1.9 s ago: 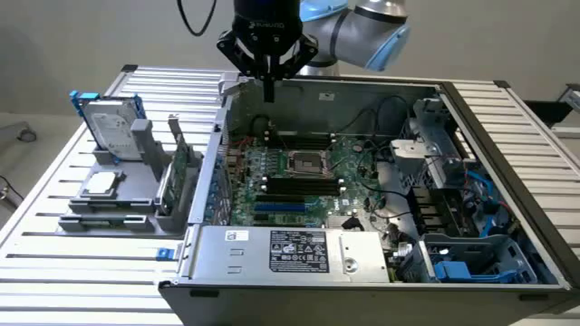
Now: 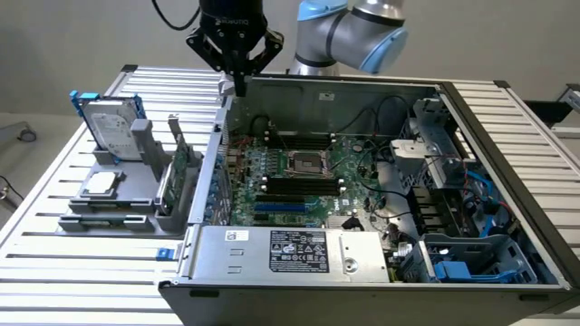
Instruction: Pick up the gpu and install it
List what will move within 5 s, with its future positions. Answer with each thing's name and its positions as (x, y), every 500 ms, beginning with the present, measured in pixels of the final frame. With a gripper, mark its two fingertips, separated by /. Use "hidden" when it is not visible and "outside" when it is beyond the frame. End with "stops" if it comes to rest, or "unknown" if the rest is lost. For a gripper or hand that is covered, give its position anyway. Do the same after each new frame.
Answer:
gripper: (241, 93)/(240, 93) (227, 94)/(226, 94) (212, 95)/(212, 95) (197, 96)/(197, 96) (183, 97)/(182, 97) (168, 99)/(168, 99) (158, 104)/(158, 104) (155, 108)/(155, 108) stops

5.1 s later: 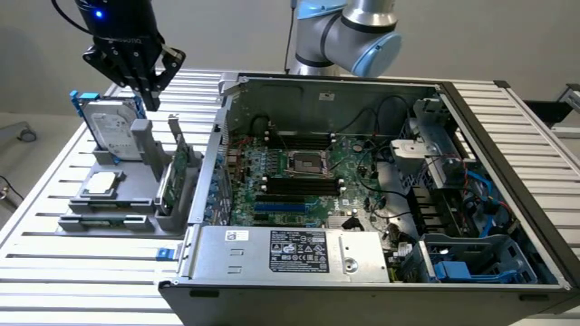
gripper: (154, 108)/(154, 108) (154, 108)/(154, 108) (158, 108)/(150, 107) (163, 110)/(145, 108) (162, 116)/(145, 114) (160, 124)/(142, 123) (158, 133)/(140, 132) (159, 140)/(141, 139) (161, 145)/(143, 145) (163, 150)/(145, 150) (165, 155)/(148, 155)

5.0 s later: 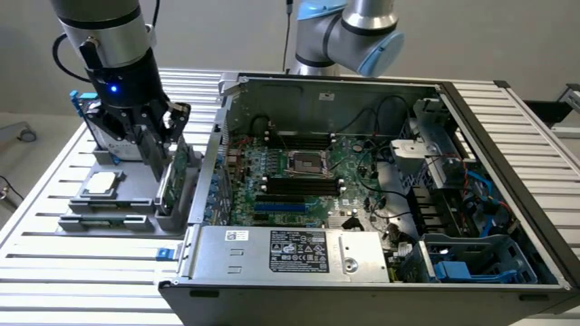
gripper: (165, 155)/(148, 155) (169, 160)/(147, 160) (171, 164)/(149, 164) (173, 167)/(151, 167) (175, 166)/(154, 167) (176, 168)/(155, 168) (178, 170)/(157, 170) stops

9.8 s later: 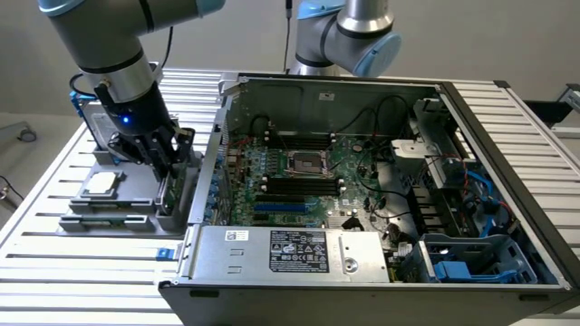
graphics card: (173, 173) (173, 173) (173, 172) (172, 171) (171, 168) (171, 164) (170, 160) (169, 155) (167, 150) (164, 144) (162, 138)
gripper: (175, 175)/(166, 176) (175, 175)/(166, 176) (175, 175)/(166, 175) (175, 172)/(166, 173) (174, 167)/(165, 168) (173, 162)/(164, 163) (173, 157)/(163, 158) (172, 152)/(162, 153) (170, 147)/(160, 147) (168, 139)/(158, 139) (166, 130)/(156, 131)

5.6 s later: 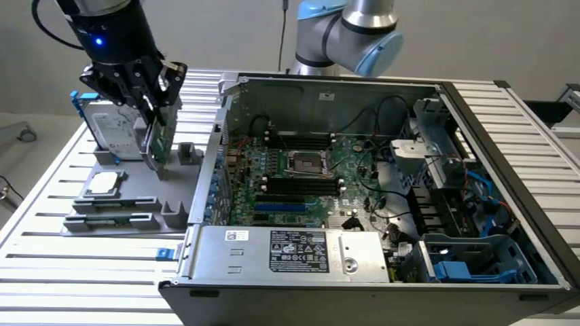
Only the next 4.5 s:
graphics card: (159, 130) (159, 127) (159, 125) (159, 122) (159, 117) (159, 111) (159, 109) (167, 109) (180, 109) (195, 111)
gripper: (163, 121)/(152, 122) (163, 118)/(152, 118) (164, 116)/(152, 116) (164, 111)/(152, 111) (165, 106)/(153, 105) (170, 96)/(157, 95) (169, 94)/(155, 93) (175, 94)/(162, 92) (190, 96)/(176, 93) (205, 98)/(191, 95)

